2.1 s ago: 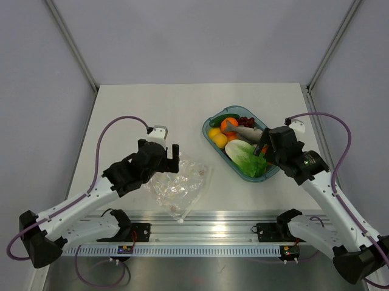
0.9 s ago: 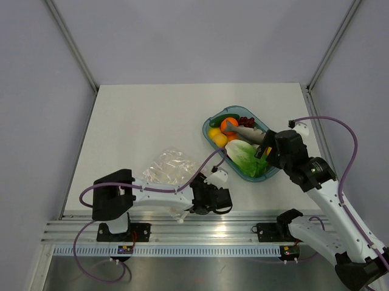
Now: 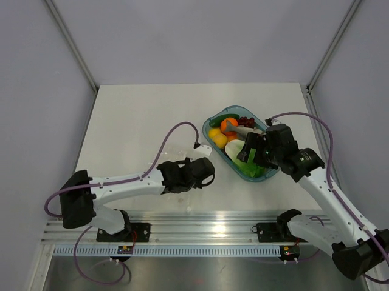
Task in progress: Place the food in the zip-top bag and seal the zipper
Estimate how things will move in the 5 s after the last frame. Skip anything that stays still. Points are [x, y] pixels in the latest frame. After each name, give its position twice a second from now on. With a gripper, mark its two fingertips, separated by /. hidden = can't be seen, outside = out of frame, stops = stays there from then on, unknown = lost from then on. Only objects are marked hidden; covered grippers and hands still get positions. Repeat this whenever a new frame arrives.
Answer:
clear zip-top bag: [181, 175] [183, 163] [186, 161] [186, 160] [186, 159] [189, 156] [191, 155] [189, 157] [187, 158] [186, 160] [184, 162]
robot's left gripper: [197, 176]/[197, 176] [199, 157]/[199, 157] [198, 155]/[198, 155] [186, 153]/[186, 153] [184, 152]/[184, 152] [192, 149]/[192, 149] [194, 147]/[194, 147] [196, 148]/[196, 148] [196, 150]/[196, 150] [196, 151]/[196, 151] [193, 151]/[193, 151]
robot's right gripper: [238, 157]/[258, 161] [209, 156]/[228, 158] [206, 156]/[216, 157] [214, 159]/[214, 159] [215, 158]/[215, 158] [217, 154]/[217, 154] [218, 151]/[218, 151] [215, 148]/[221, 149] [223, 140]/[238, 141] [258, 129]/[272, 135] [235, 126]/[254, 125]

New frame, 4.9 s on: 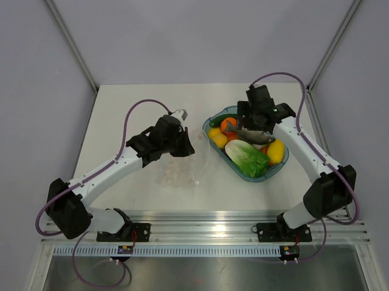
clear zip-top bag: [185, 162] [180, 161] [176, 160] [174, 162] [173, 162] [174, 162] [174, 162] [174, 162] [184, 161] [193, 159] [199, 156]
grey toy fish: [250, 134] [249, 135] [249, 135] [249, 136] [249, 137] [249, 137] [250, 137] [254, 137] [251, 127] [235, 125] [218, 130]
robot's left gripper: [194, 151]/[194, 151] [185, 149]/[185, 149] [184, 151]/[184, 151] [183, 154]/[183, 154] [183, 154]/[183, 154] [184, 153]/[184, 153] [184, 153]/[184, 153] [185, 154]/[185, 154] [192, 152]/[192, 152] [202, 147]/[202, 147] [206, 146]/[206, 146]
robot's right gripper: [239, 126]/[258, 127] [235, 131]/[249, 125] [233, 133]/[244, 124] [234, 138]/[244, 128] [235, 136]/[245, 128] [236, 135]/[242, 129] [237, 131]/[241, 127] [241, 129]/[244, 126] [244, 118]/[248, 115] [224, 111]/[228, 109] [215, 116]/[218, 115]

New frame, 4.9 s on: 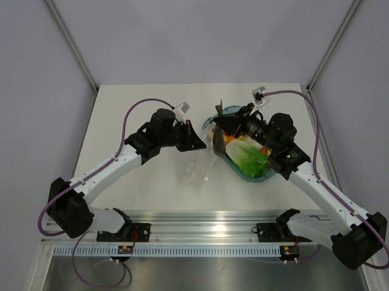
grey toy fish: [219, 131] [215, 127] [212, 140] [213, 140] [215, 140] [216, 140] [211, 146] [207, 152] [202, 153] [196, 157] [205, 153]
robot's left gripper: [206, 146]/[206, 146] [206, 146]/[206, 146] [205, 148]/[205, 148] [205, 148]/[205, 148] [204, 148]/[204, 148] [205, 144]/[205, 144] [205, 140]/[205, 140] [206, 136]/[206, 136] [204, 136]/[204, 136] [203, 136]/[203, 136] [185, 139]/[185, 139]
robot's right gripper: [215, 118]/[218, 116] [213, 113]/[216, 111] [209, 128]/[211, 127] [210, 131]/[212, 130] [216, 128]/[219, 126] [217, 127]/[220, 126] [217, 126]/[219, 124] [212, 127]/[221, 123] [221, 123]/[235, 121] [224, 143]/[224, 143] [218, 131]/[218, 131]

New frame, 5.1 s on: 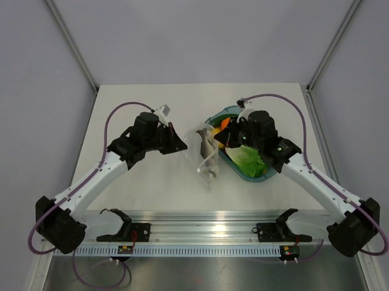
clear zip-top bag: [204, 155] [202, 155] [196, 154] [192, 152] [190, 149] [192, 151] [194, 153] stops
grey toy fish: [207, 152] [200, 155] [192, 155] [185, 154] [184, 153] [186, 154] [189, 156] stops
yellow toy mango: hidden hidden hidden hidden hidden hidden [275, 152] [274, 152] [273, 152] [276, 144] [246, 134]
robot's left gripper: [186, 146]/[186, 146] [189, 130]/[189, 130] [189, 138]/[189, 138] [192, 143]/[192, 143] [193, 130]/[193, 130] [191, 137]/[191, 137] [194, 141]/[194, 141] [195, 142]/[195, 142] stops
robot's right gripper: [215, 137]/[215, 137] [212, 128]/[212, 128] [210, 137]/[210, 137] [214, 144]/[214, 144] [212, 138]/[212, 138] [219, 136]/[228, 135] [268, 137]/[284, 144] [271, 144]/[288, 153] [267, 148]/[280, 155] [270, 145]/[283, 151] [259, 127]/[272, 132]

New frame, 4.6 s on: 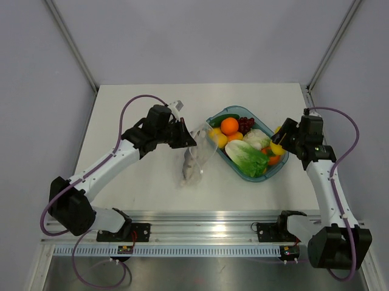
grey toy fish: [191, 157] [191, 157] [190, 158] [190, 158] [189, 159] [189, 159] [190, 159] [191, 156] [192, 148] stops
yellow toy mango: [278, 141] [234, 132] [207, 140] [208, 143] [207, 148] [198, 157] [182, 165] stops
robot's left gripper: [196, 143]/[196, 143] [196, 144]/[196, 144] [197, 144]/[197, 144] [197, 144]/[197, 144] [198, 144]/[198, 144] [198, 144]/[199, 144] [199, 144]/[199, 144] [193, 140]/[193, 140] [190, 138]/[190, 138] [191, 139]/[191, 139] [193, 139]/[194, 139]
robot's right gripper: [273, 138]/[286, 144] [230, 129]/[243, 130] [201, 142]/[213, 141] [201, 144]/[214, 144] [202, 147]/[214, 146] [204, 148]/[219, 147] [217, 145]/[231, 145] [217, 145]/[217, 145] [217, 142]/[217, 142] [224, 137]/[240, 135] [242, 140]/[260, 140]

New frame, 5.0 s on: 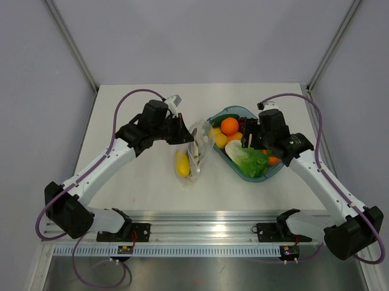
green toy lettuce: [246, 158] [246, 158] [246, 158] [247, 156] [251, 149] [256, 150] [254, 145] [251, 140] stops
blue tray of toy food: [245, 144] [245, 144] [245, 144] [245, 144] [245, 144] [245, 144] [243, 133] [241, 127] stops
robot's right gripper: [242, 140]/[260, 140] [247, 155]/[264, 156] [247, 166]/[261, 170] [250, 167]/[260, 170] [256, 152]/[256, 152] [256, 156]/[256, 156] [253, 146]/[264, 144] [255, 135]/[274, 136] [270, 140]/[285, 146] [268, 142]/[277, 147] [261, 148]/[270, 152]

